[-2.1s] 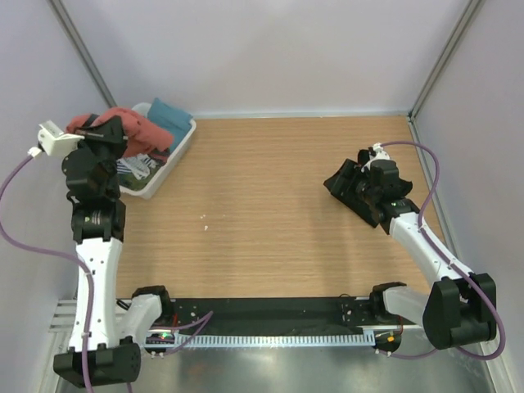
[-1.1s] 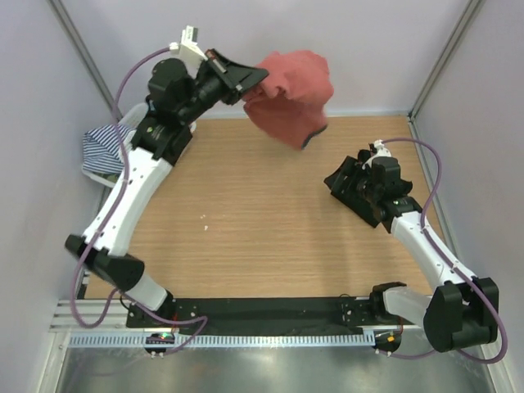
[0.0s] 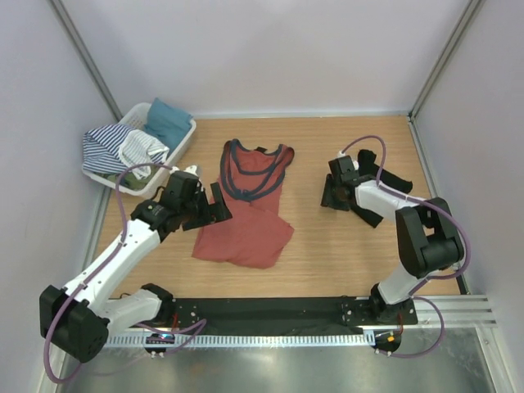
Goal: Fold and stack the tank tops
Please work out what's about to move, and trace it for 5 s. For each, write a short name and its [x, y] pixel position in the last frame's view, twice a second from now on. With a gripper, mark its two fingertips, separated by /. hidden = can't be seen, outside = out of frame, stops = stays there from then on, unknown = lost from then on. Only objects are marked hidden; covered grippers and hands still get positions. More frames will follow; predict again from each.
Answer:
red tank top with dark trim: [248, 209] [248, 209] [253, 208] [281, 228] [281, 228] [281, 225] [277, 188] [245, 162] [243, 195] [242, 228] [251, 200]
robot's left gripper: [205, 222]/[231, 215] [205, 235]/[228, 226] [229, 230]/[230, 230] [258, 252]/[283, 250] [219, 202]/[237, 192] [234, 182]/[237, 180] [217, 135]/[217, 135] [190, 160]/[190, 159] [192, 174]/[193, 174] [192, 189]/[192, 189] [188, 184]/[188, 183]
robot's right gripper: [324, 205]/[334, 207] [356, 203]/[367, 208] [314, 193]/[330, 196] [298, 183]/[313, 186] [285, 221]/[304, 219] [281, 237]/[288, 234] [319, 152]/[319, 152] [339, 171]/[362, 174] [286, 225]/[300, 221] [272, 261]/[287, 250] [291, 215]/[291, 215]

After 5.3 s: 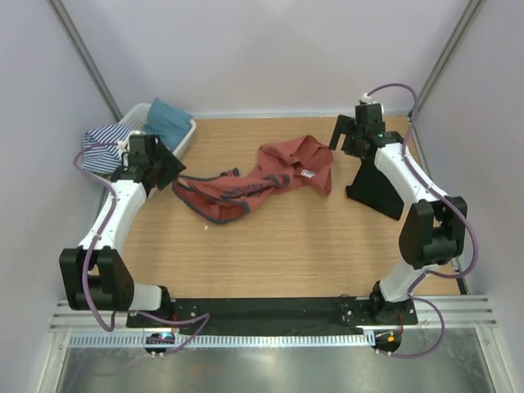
red tank top with dark trim: [258, 180] [257, 173] [257, 173] [257, 173] [236, 192] [227, 210] [231, 212] [237, 210] [242, 208] stops
robot's left gripper: [173, 178]/[184, 167] [196, 181]/[213, 171] [247, 201]/[261, 199] [258, 198]/[259, 198] [194, 155]/[195, 155] [197, 179]/[197, 179] [191, 180]/[191, 180] [190, 183]/[191, 183] [189, 188]/[190, 188] stops
robot's right gripper: [330, 147]/[356, 153] [321, 177]/[336, 179] [320, 180]/[335, 183] [322, 175]/[336, 178] [317, 177]/[336, 181] [285, 208]/[301, 206] [248, 233]/[262, 226] [244, 226]/[251, 222] [299, 150]/[308, 150] [262, 215]/[271, 211] [245, 264]/[255, 256]

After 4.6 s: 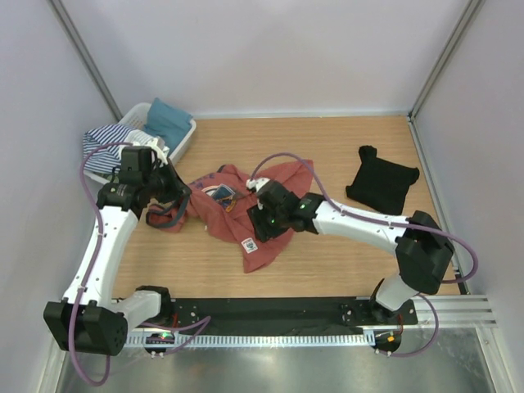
red tank top with dark trim: [244, 207] [244, 207] [244, 207] [244, 206] [239, 181] [234, 151] [248, 183] [262, 141] [274, 67] [261, 154] [270, 193]
robot's left gripper: [190, 191]/[191, 191] [190, 188]/[190, 188] [190, 189]/[190, 189] [189, 188]/[190, 188] [181, 173]/[182, 173] [162, 117]/[162, 117] [100, 153]/[100, 153] [189, 78]/[190, 78] [179, 44]/[179, 44] [220, 196]/[220, 195] [221, 248]/[221, 248]
robot's right gripper: [256, 237]/[268, 230] [241, 271]/[249, 263] [241, 272]/[250, 265] [258, 266]/[258, 266] [321, 158]/[321, 158] [342, 97]/[342, 97] [442, 118]/[442, 118] [357, 68]/[357, 68] [367, 51]/[367, 51] [339, 188]/[339, 188] [343, 234]/[343, 234]

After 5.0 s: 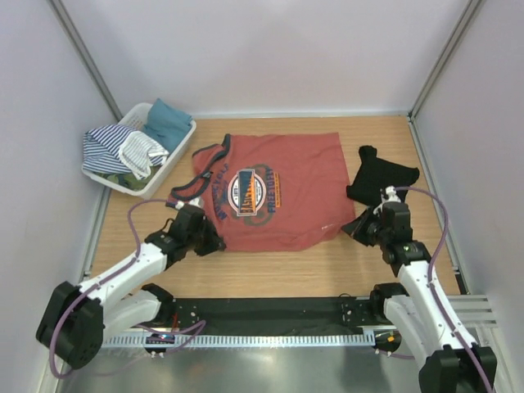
robot's left gripper: [224, 245]/[224, 245] [213, 251]/[214, 250] [216, 236]/[217, 236] [216, 219]/[216, 218] [216, 210]/[216, 210] [214, 203]/[215, 203] [209, 197]/[221, 192] [203, 198]/[218, 193] [210, 201]/[223, 197] [217, 200]/[218, 200] [214, 198]/[222, 195]
robot's right gripper: [344, 228]/[344, 228] [349, 239]/[349, 239] [352, 225]/[352, 225] [354, 206]/[354, 206] [350, 202]/[350, 202] [346, 194]/[346, 194] [344, 188]/[353, 192] [335, 210]/[349, 215] [333, 222]/[347, 227] [338, 197]/[351, 201] [339, 194]/[347, 197]

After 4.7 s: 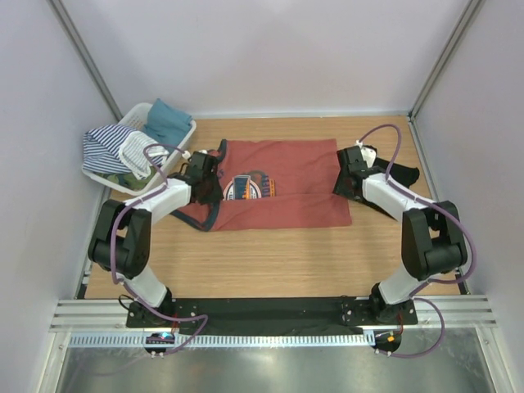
robot's left gripper: [214, 200]/[222, 197] [214, 200]/[224, 196] [216, 200]/[223, 198] [214, 203]/[223, 201] [218, 203]/[218, 203] [216, 189]/[217, 189] [216, 182]/[216, 181] [207, 181]/[223, 175] [216, 208]/[235, 202] [213, 227]/[231, 219] [218, 220]/[229, 213]
robot's right gripper: [340, 193]/[351, 197] [338, 195]/[347, 197] [342, 194]/[343, 195] [342, 194]/[342, 194] [342, 191]/[342, 191] [345, 186]/[345, 186] [346, 175]/[346, 175] [340, 175]/[350, 179] [342, 198]/[356, 204] [338, 215]/[350, 221] [343, 211]/[348, 214]

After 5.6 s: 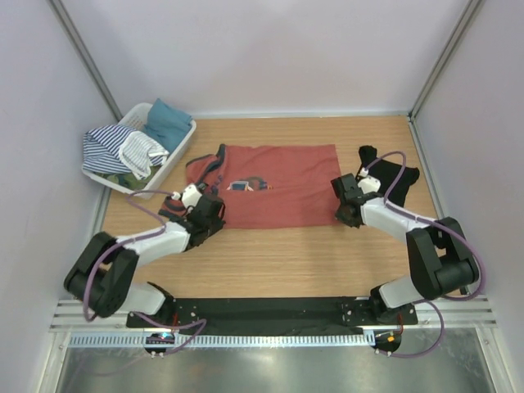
red tank top with dark trim: [260, 188] [265, 208] [265, 213] stops
robot's left gripper: [217, 221]/[218, 221] [200, 253]/[214, 241] [188, 224]/[211, 212] [209, 192]/[223, 188] [213, 187]/[220, 185] [185, 189]/[186, 189] [146, 203]/[160, 183] [190, 168]/[206, 158] [214, 166]/[228, 160] [219, 166]/[232, 160] [218, 163]/[230, 159]
robot's right gripper: [346, 220]/[346, 220] [353, 249]/[357, 253] [347, 219]/[356, 224] [329, 194]/[338, 197] [327, 193]/[337, 195] [328, 198]/[337, 200] [330, 199]/[339, 202] [339, 185]/[346, 188] [334, 169]/[342, 171] [336, 165]/[344, 167] [337, 165]/[337, 165]

